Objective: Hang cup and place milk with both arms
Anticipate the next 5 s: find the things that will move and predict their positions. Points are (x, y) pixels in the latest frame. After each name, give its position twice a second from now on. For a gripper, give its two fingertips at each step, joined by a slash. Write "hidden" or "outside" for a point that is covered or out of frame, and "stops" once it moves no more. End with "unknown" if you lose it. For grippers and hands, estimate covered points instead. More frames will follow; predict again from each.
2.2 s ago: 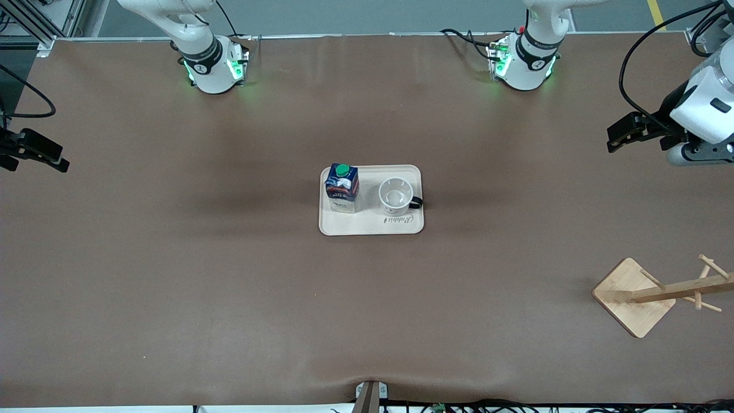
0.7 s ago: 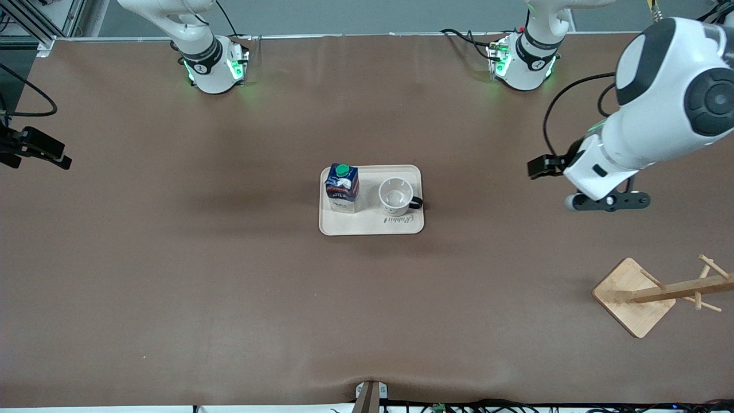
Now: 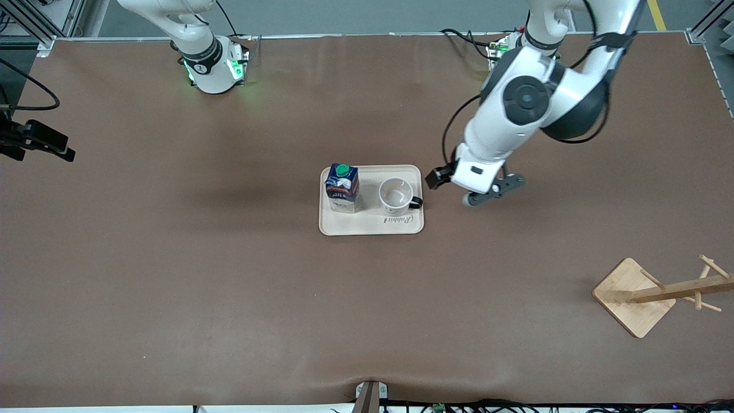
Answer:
white smiley mug with black handle: (397, 196) (397, 196) (397, 196) (392, 202) (405, 209) (437, 213) (505, 210) (574, 206) (617, 214) (646, 223) (663, 227)
robot's left gripper: (435, 185)/(467, 171) (401, 194)/(425, 177) (392, 195)/(409, 179) (397, 194)/(401, 189) (400, 198)/(401, 196) (441, 207)/(442, 205) (500, 210)/(502, 209) (594, 205)/(597, 205) (642, 216)/(645, 216) (672, 232)/(675, 233) (688, 239)/(691, 240)
robot's right gripper: (25, 156)/(71, 157) (23, 156)/(70, 157) (22, 162)/(68, 163) (18, 166)/(64, 167) (27, 172)/(73, 173) (75, 176)/(113, 181) (152, 166)/(190, 172) (254, 159)/(290, 171) (304, 166)/(336, 180) (329, 169)/(359, 182) (326, 174)/(357, 185)

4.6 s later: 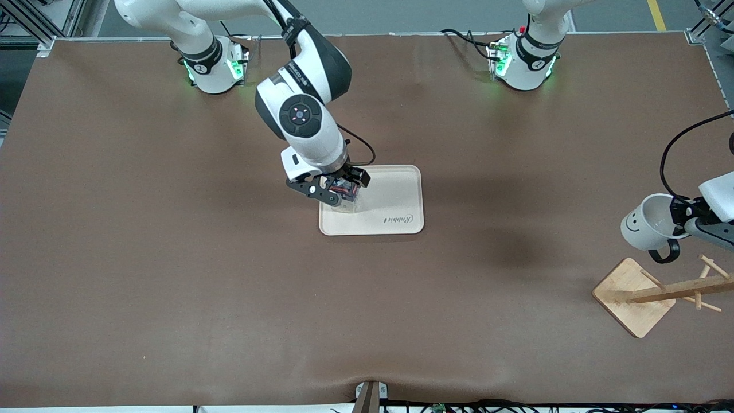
white smiley mug with black handle: (653, 225) (666, 228) (680, 231) (691, 234) (689, 247) (687, 266) stops
blue and white milk carton: (342, 188) (330, 190) (318, 191) (297, 196) (223, 206) (159, 210) (147, 206) stops
robot's left gripper: (678, 233)/(681, 234) (691, 239)/(694, 241) (716, 237)/(719, 238) (718, 242)/(721, 243) (704, 241)/(725, 249) (684, 230)/(733, 244) (649, 204)/(697, 208) (626, 180)/(675, 176) (622, 179)/(670, 174) (625, 160)/(675, 154) (616, 147)/(664, 141)
robot's right gripper: (329, 171)/(359, 183) (327, 174)/(358, 185) (330, 178)/(351, 185) (282, 181)/(302, 189) (197, 204)/(217, 214) (124, 201)/(142, 208) (122, 197)/(138, 204) (118, 196)/(135, 201) (118, 196)/(135, 200) (116, 194)/(140, 199) (97, 193)/(130, 197)

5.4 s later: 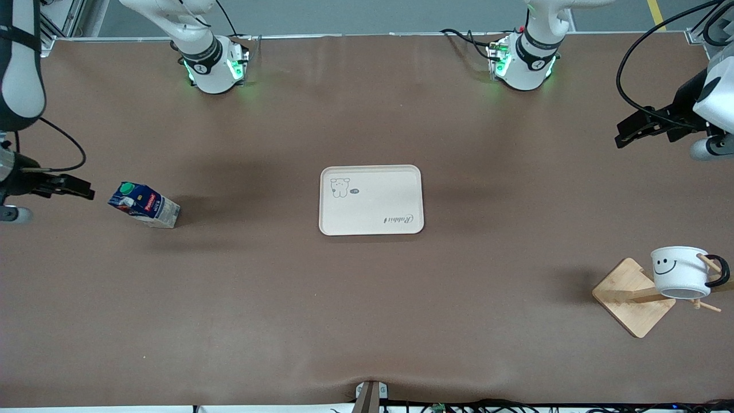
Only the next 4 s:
robot's right gripper: (52, 194)/(91, 196) (23, 195)/(66, 197) (35, 177)/(79, 178) outside/(35, 162) outside/(50, 137) stops

